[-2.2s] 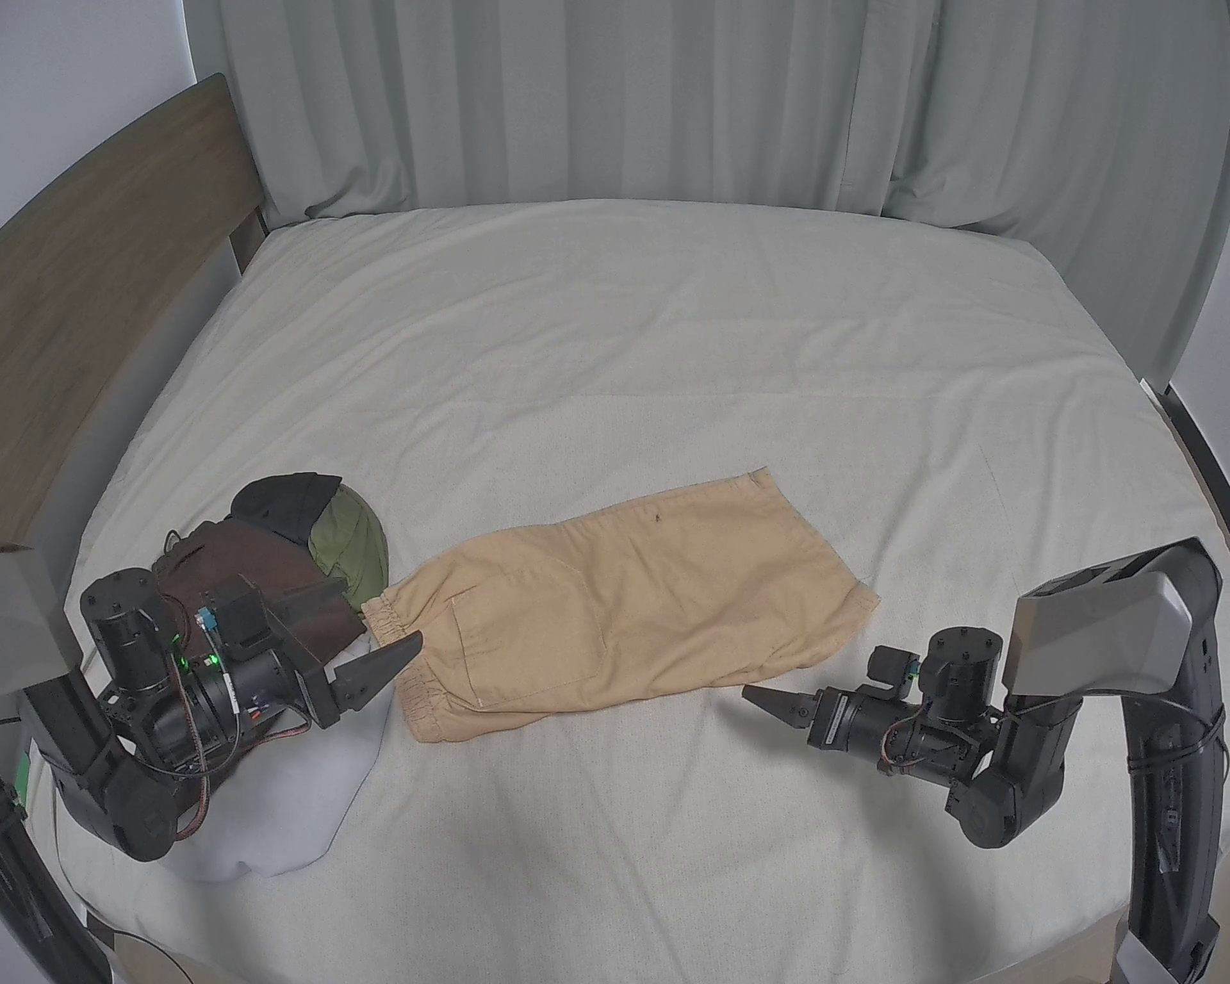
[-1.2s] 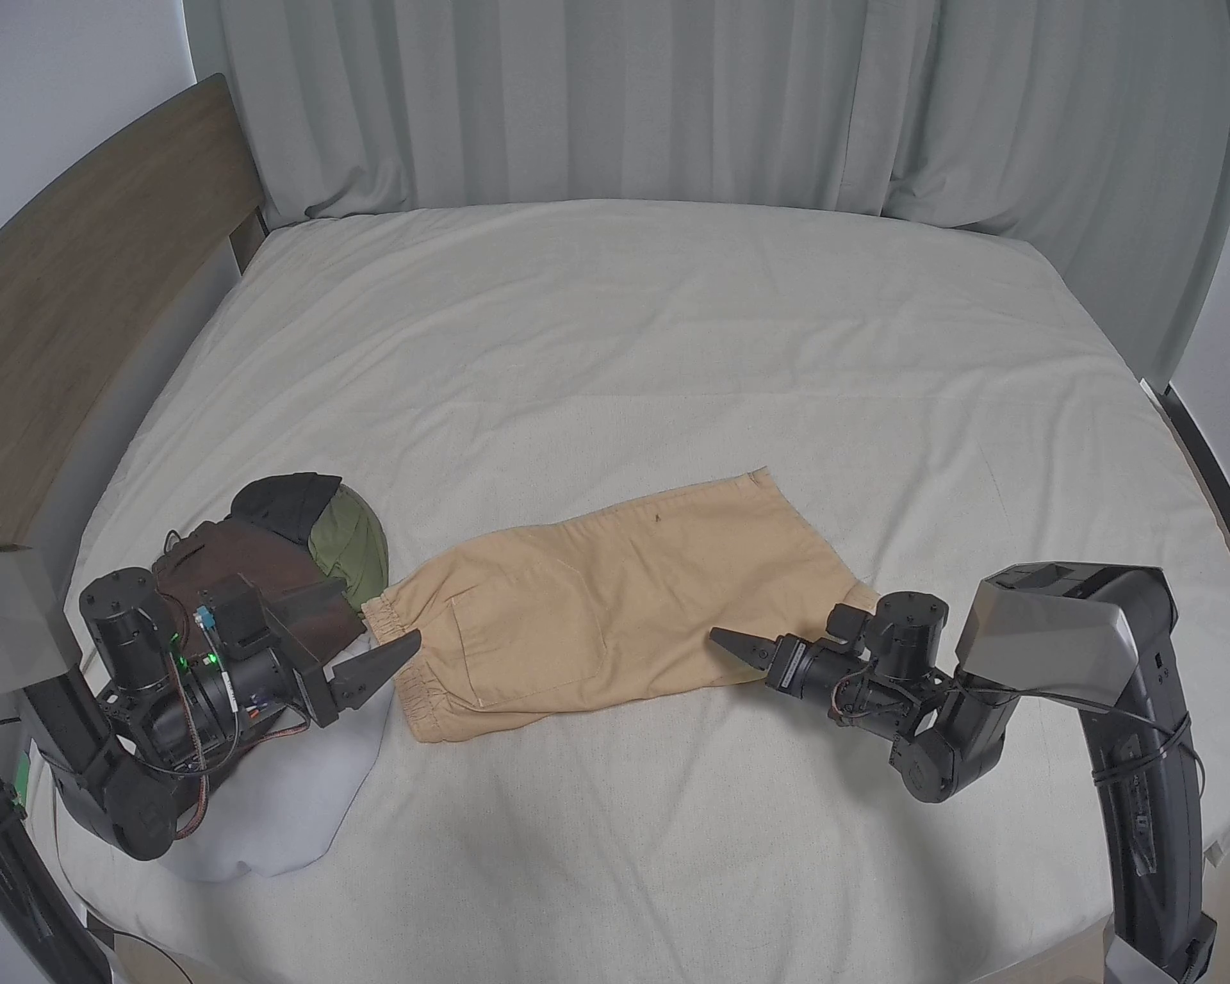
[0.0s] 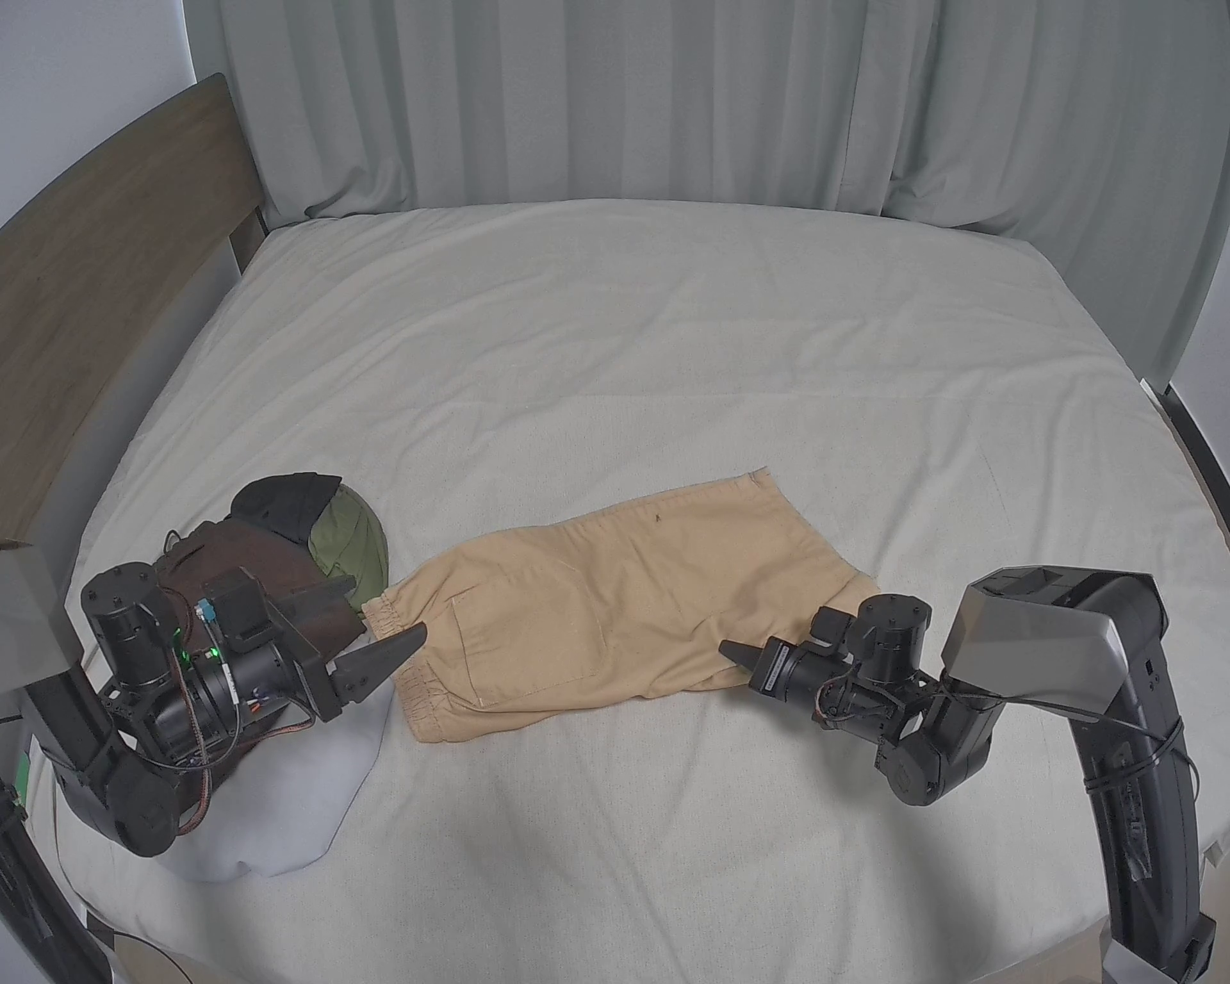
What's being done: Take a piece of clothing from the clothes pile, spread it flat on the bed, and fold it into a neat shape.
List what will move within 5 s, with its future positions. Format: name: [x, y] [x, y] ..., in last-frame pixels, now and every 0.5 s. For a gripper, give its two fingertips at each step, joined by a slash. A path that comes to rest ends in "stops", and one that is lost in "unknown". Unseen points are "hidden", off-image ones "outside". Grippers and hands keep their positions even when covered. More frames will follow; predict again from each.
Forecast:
tan shorts: [619, 605] [625, 609] [644, 630] [671, 659] stops
robot's left gripper: [355, 584]/[422, 632] [350, 581]/[417, 626] [351, 587]/[418, 632] [355, 600]/[421, 643] [358, 606]/[423, 645] [360, 604]/[425, 643] [376, 629]/[438, 658] [399, 668]/[457, 675] [416, 707]/[473, 710] [422, 722]/[480, 722] [438, 712]/[491, 687]
robot's right gripper: [724, 641]/[727, 642] [737, 655]/[740, 656] [755, 684]/[758, 685] [777, 730]/[780, 731] [761, 750]/[803, 759] [733, 818]/[789, 807] [761, 728]/[810, 717] [766, 708]/[814, 698] stops

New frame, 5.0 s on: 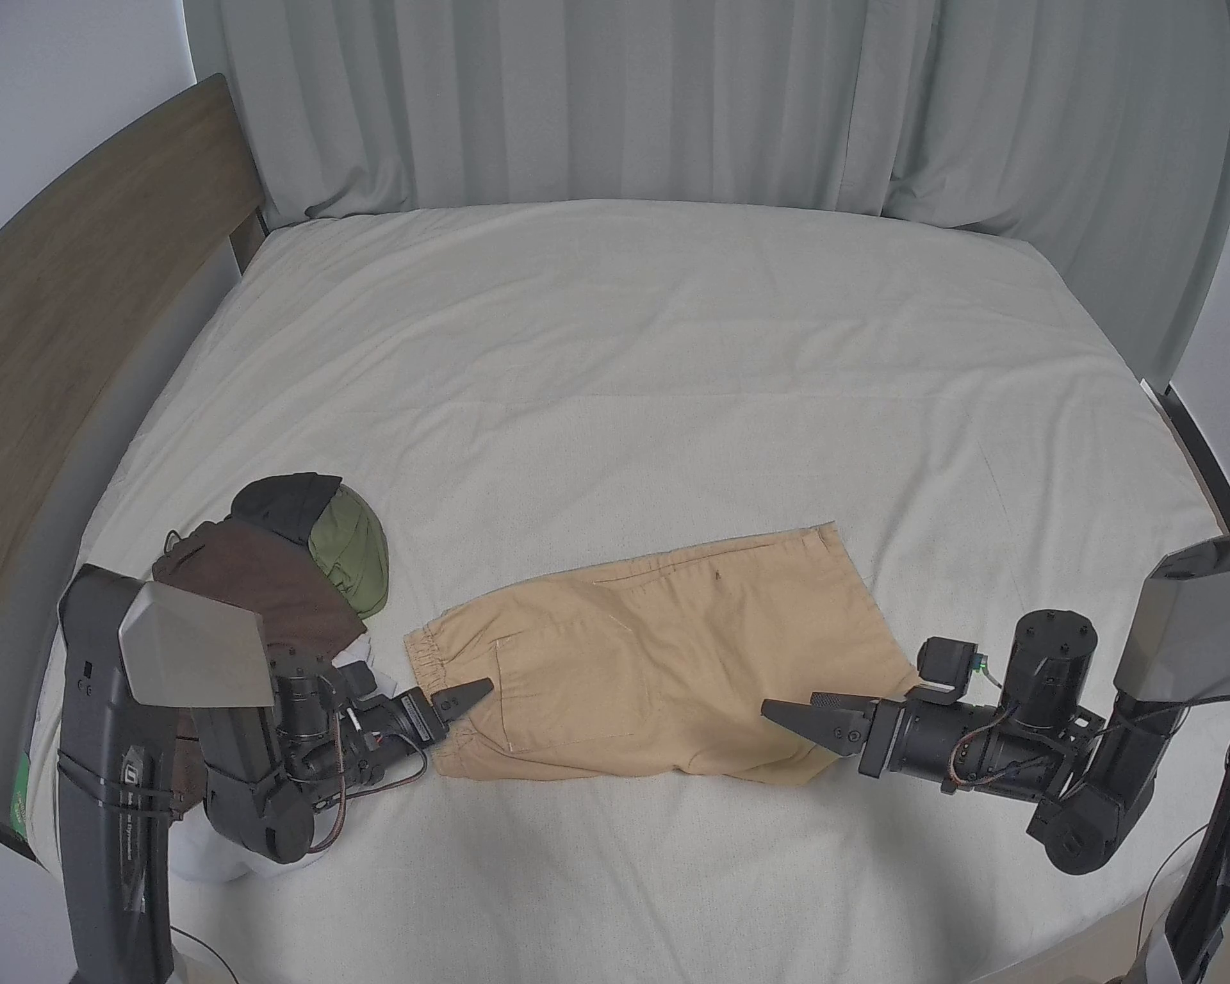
tan shorts: [671, 661] [671, 661] [671, 661] [669, 661] [665, 662] [641, 676] [618, 687] [602, 692] [602, 694] [615, 693] [630, 693]
robot's left gripper: [438, 712]/[491, 687] [453, 702]/[505, 674] [470, 696]/[481, 690] [470, 692]/[476, 689] [464, 689]/[470, 685] [441, 694]/[446, 691] [410, 696]/[414, 693] [386, 694]/[390, 691] [401, 689]/[405, 687] [433, 670]/[437, 667] [476, 652]/[481, 649]

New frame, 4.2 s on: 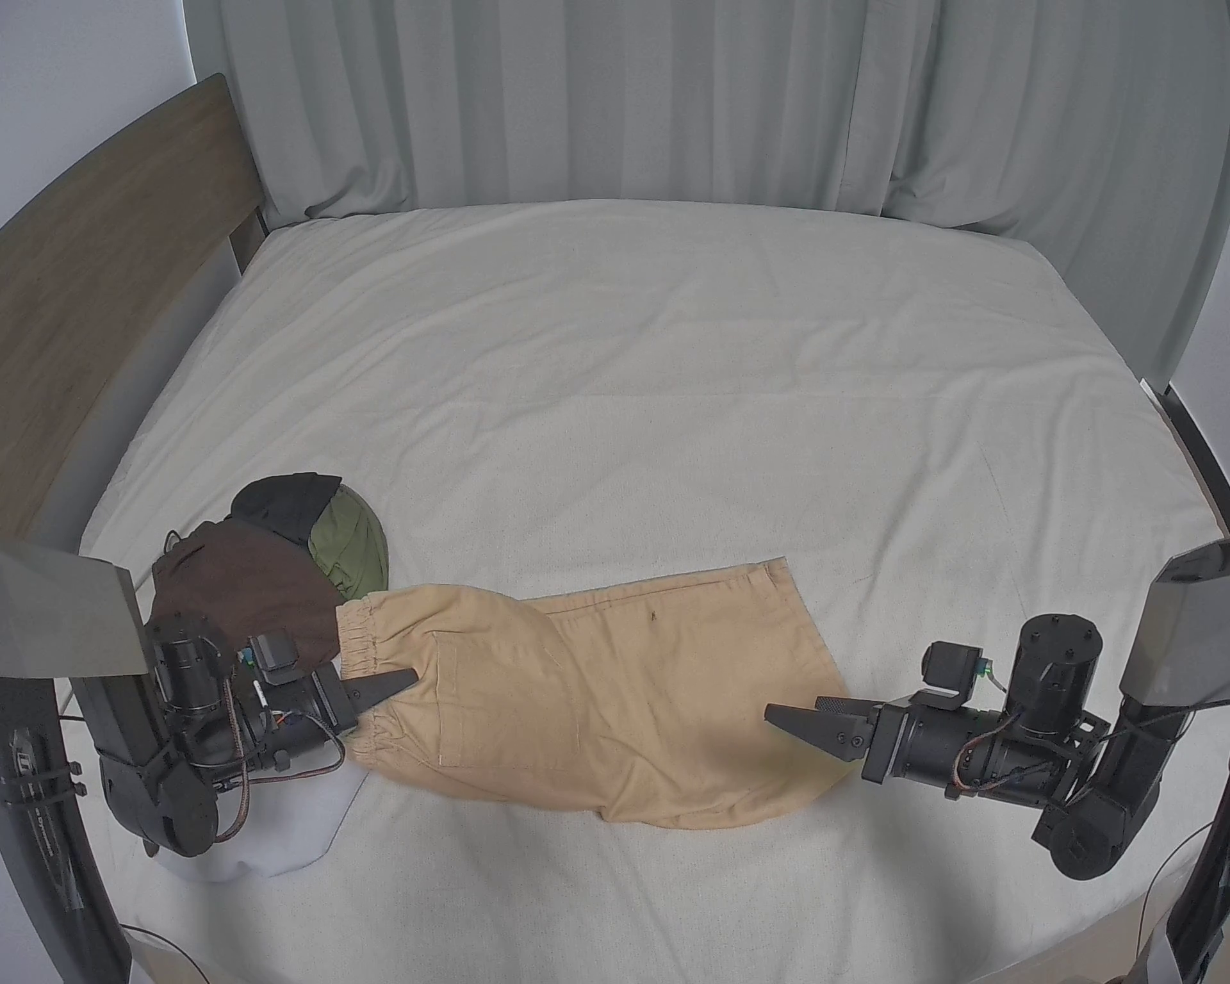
tan shorts: [605, 694] [621, 693] [636, 692] [650, 690] [662, 687] [671, 685] [683, 681] [700, 683] [717, 690] stops
robot's left gripper: [412, 681]/[416, 678] [453, 660]/[458, 657] [488, 653]/[493, 650] [522, 638]/[527, 634] [554, 626]/[559, 623] [576, 627]/[582, 623] [607, 616]/[612, 612] [650, 607]/[654, 602] [700, 628]/[705, 623] [694, 654]/[723, 633] [689, 657]/[741, 628]
robot's right gripper: [770, 707]/[819, 698] [772, 703]/[820, 692] [774, 698]/[822, 688] [777, 688]/[825, 679] [787, 673]/[834, 665] [795, 665]/[841, 658] [800, 655]/[845, 651] [805, 640]/[850, 638] [815, 624]/[859, 625] stops

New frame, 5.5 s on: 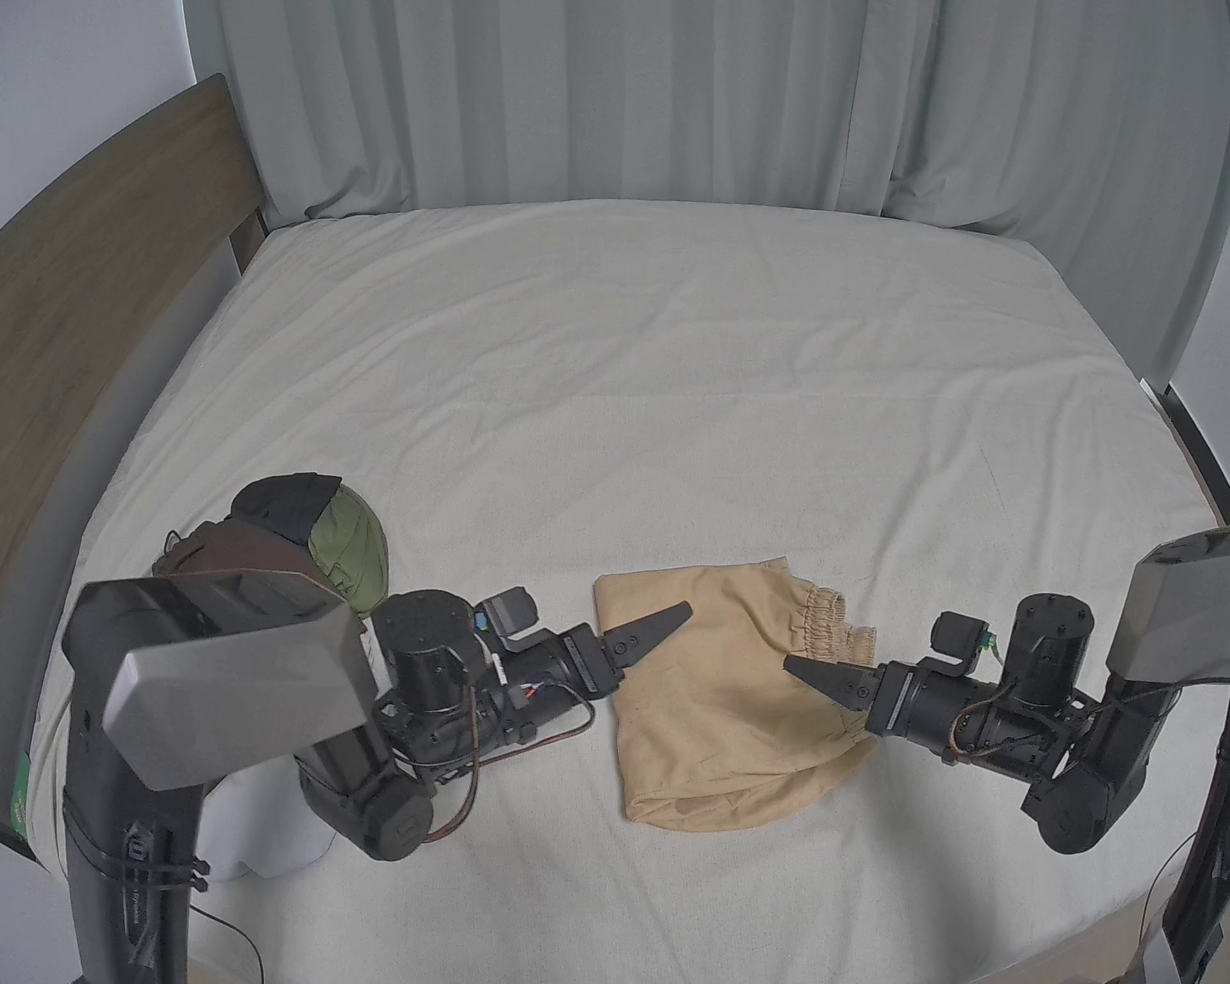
robot's left gripper: [627, 633]/[686, 612] [510, 619]/[584, 667] [437, 622]/[505, 677] [435, 617]/[503, 671] [434, 612]/[503, 666] [435, 608]/[504, 664] [433, 588]/[501, 658] stops
robot's right gripper: [789, 657]/[838, 662] [765, 673]/[819, 688] [762, 754]/[822, 756] [761, 636]/[815, 655] [763, 596]/[816, 624] [770, 578]/[822, 607] [829, 685]/[882, 676] [840, 721]/[895, 711] [825, 739]/[880, 732] [799, 737]/[851, 739] [787, 727]/[839, 734]

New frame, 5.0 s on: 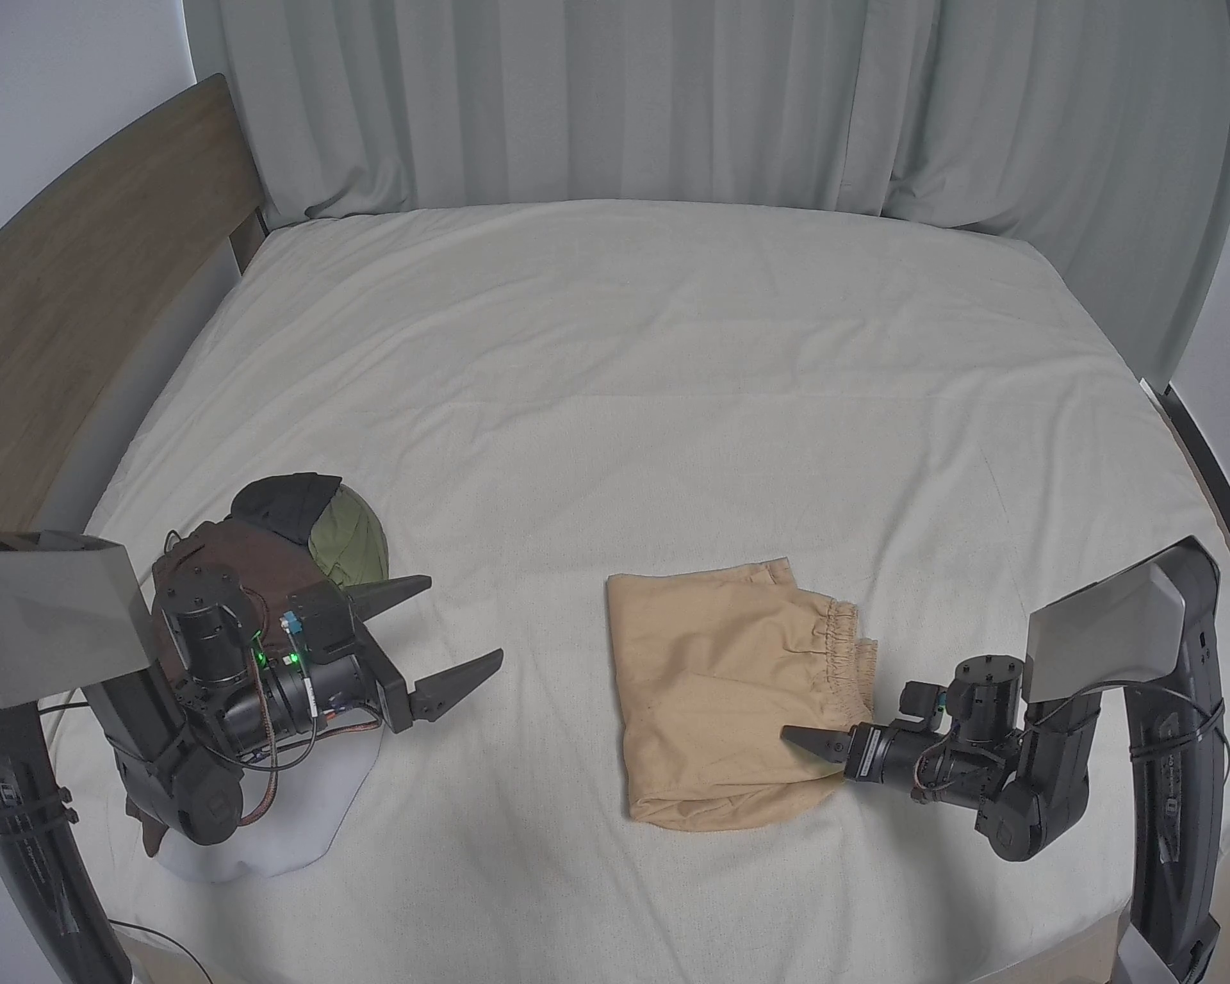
tan shorts: [732, 694] [732, 694] [730, 694] [728, 689] [727, 682] [720, 652] [711, 616] [703, 580] [693, 512] [675, 470] [671, 465]
robot's right gripper: [787, 727]/[839, 734] [803, 731]/[813, 732] [796, 727]/[806, 727] [792, 703]/[802, 703] [784, 679]/[794, 679] [780, 649]/[788, 649] [770, 598]/[778, 599] [755, 526]/[762, 529] [744, 437]/[750, 443] [722, 412]/[729, 418] [721, 392]/[728, 398]

